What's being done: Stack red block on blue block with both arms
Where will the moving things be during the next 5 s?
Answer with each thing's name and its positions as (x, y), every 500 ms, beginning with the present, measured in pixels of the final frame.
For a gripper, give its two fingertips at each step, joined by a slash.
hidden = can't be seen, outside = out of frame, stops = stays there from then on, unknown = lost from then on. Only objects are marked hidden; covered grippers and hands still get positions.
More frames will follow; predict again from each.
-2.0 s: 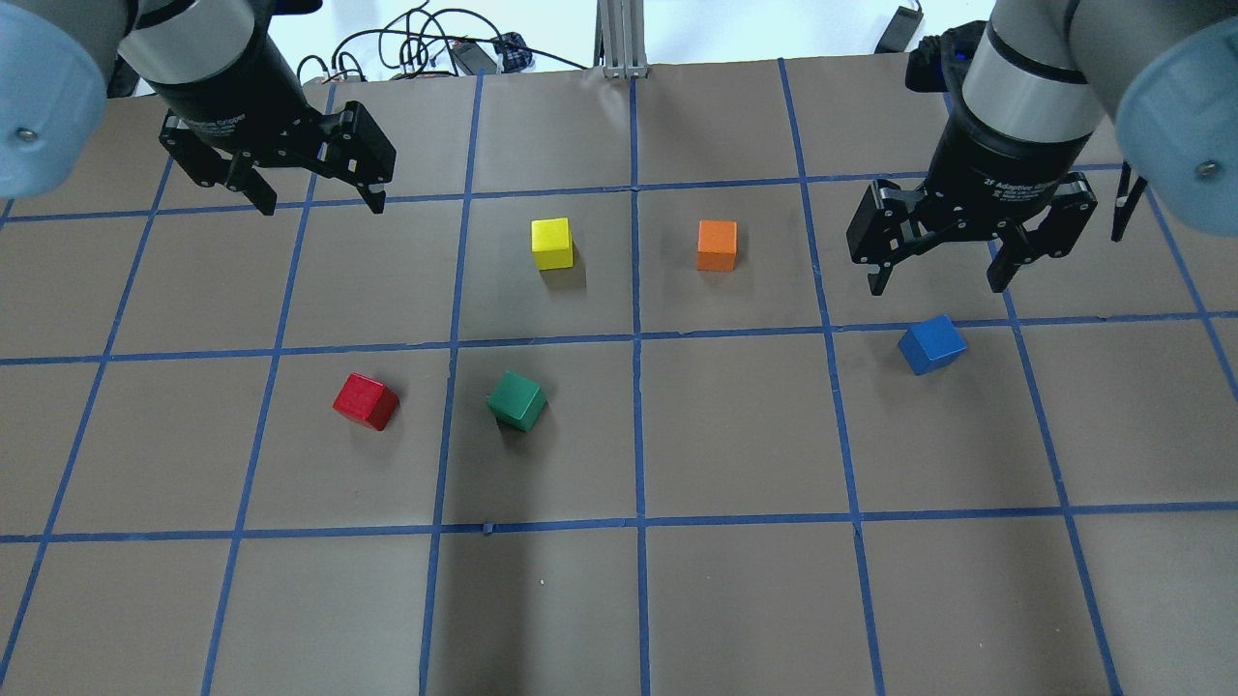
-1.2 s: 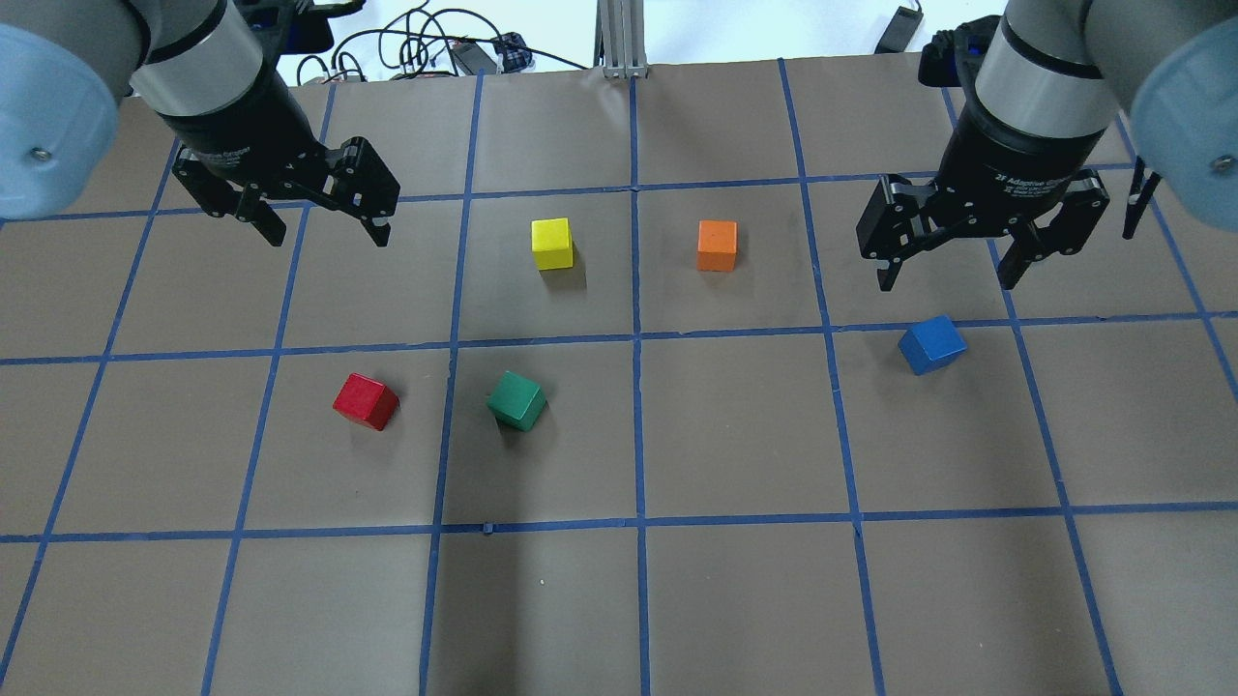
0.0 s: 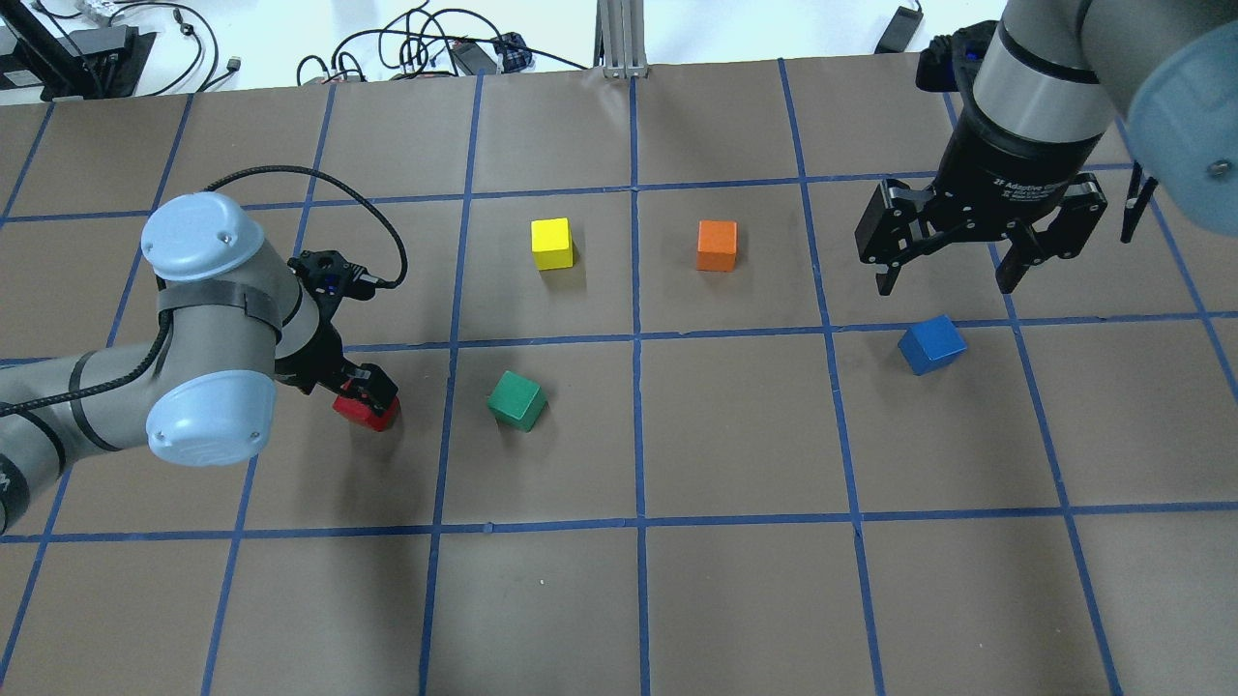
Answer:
red block: (366, 402) (366, 402) (361, 392) (396, 345) (478, 314) (572, 319) (631, 324) stops
robot's left gripper: (314, 389)/(380, 408) (330, 405)/(391, 422) (342, 397)/(382, 409) (359, 351)/(398, 357) (479, 293)/(522, 293) (577, 320)/(617, 318) (610, 331)/(649, 327) (595, 316)/(660, 310) (460, 270)/(534, 271) (332, 249)/(417, 251) (290, 220)/(387, 220)
robot's right gripper: (886, 286)/(997, 284) (887, 289)/(997, 287) (887, 290)/(997, 289) (887, 289)/(998, 288) (888, 289)/(998, 289) (887, 289)/(997, 289) (888, 289)/(998, 288) (892, 284)/(1002, 284) (869, 256)/(974, 257) (737, 246)/(825, 245) (651, 284)/(729, 284)

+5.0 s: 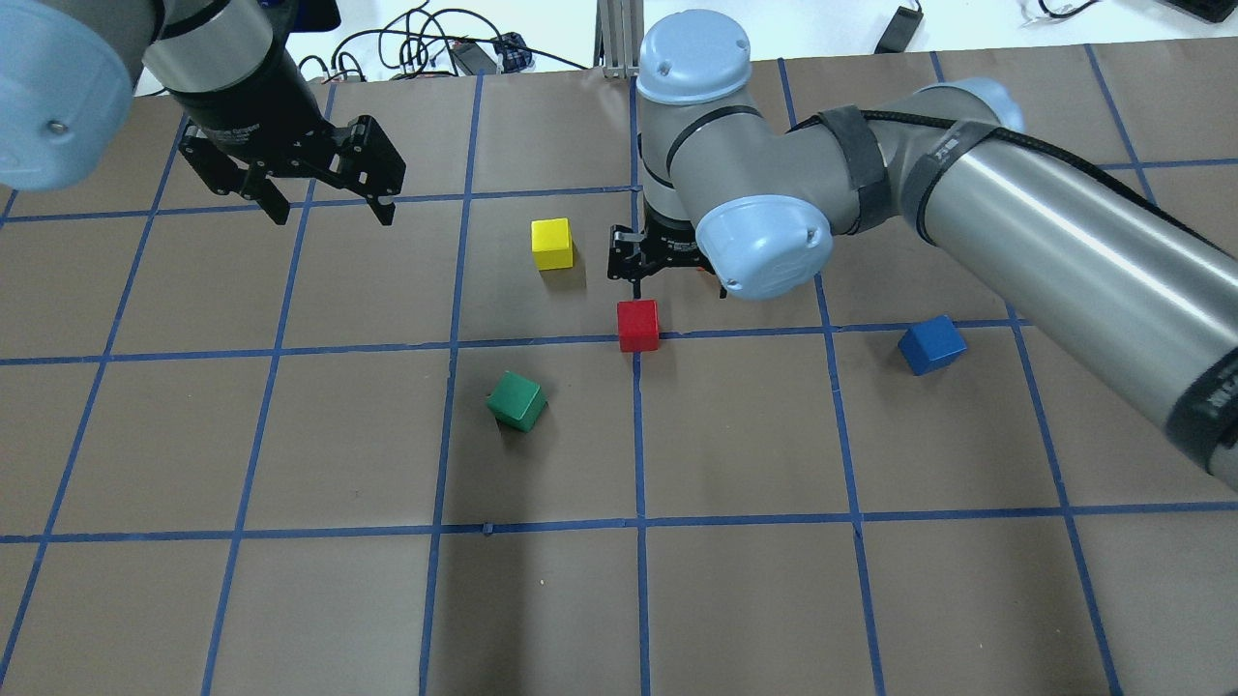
red block: (638, 325) (638, 325) (638, 324) (637, 320) (705, 307) (799, 291) (894, 275) (966, 299) (958, 312) (948, 321) (948, 321)
robot's right gripper: (647, 288)/(724, 288) (618, 309)/(690, 310) (608, 323)/(676, 324) (622, 329)/(661, 329) (627, 288)/(669, 289) (732, 253)/(779, 253) (876, 276)/(924, 272) (960, 302)/(1003, 294) (948, 319)/(989, 309) (941, 326)/(980, 317) (940, 328)/(984, 318)

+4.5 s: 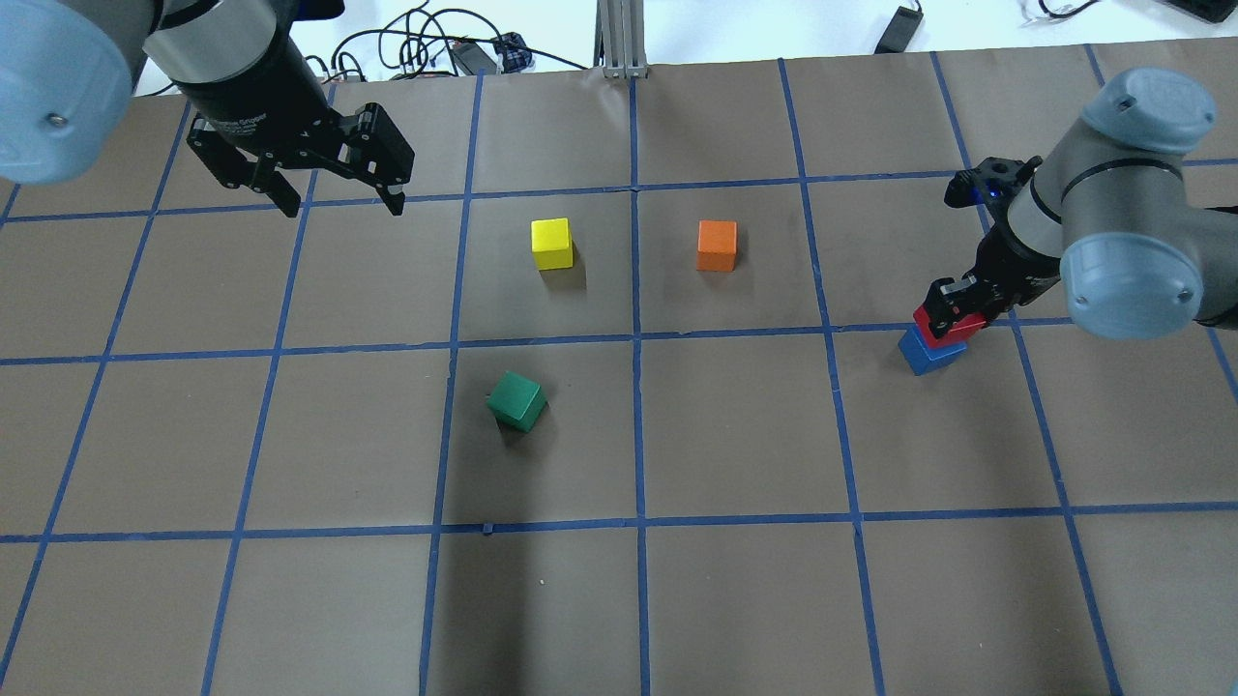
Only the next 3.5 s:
robot's right gripper: (941, 326)/(980, 317) (940, 328)/(984, 318) (946, 321)/(1017, 304) (988, 291)/(1076, 282) (988, 268)/(1093, 268) (893, 280)/(1001, 283) (866, 286)/(974, 287) (867, 292)/(975, 292)

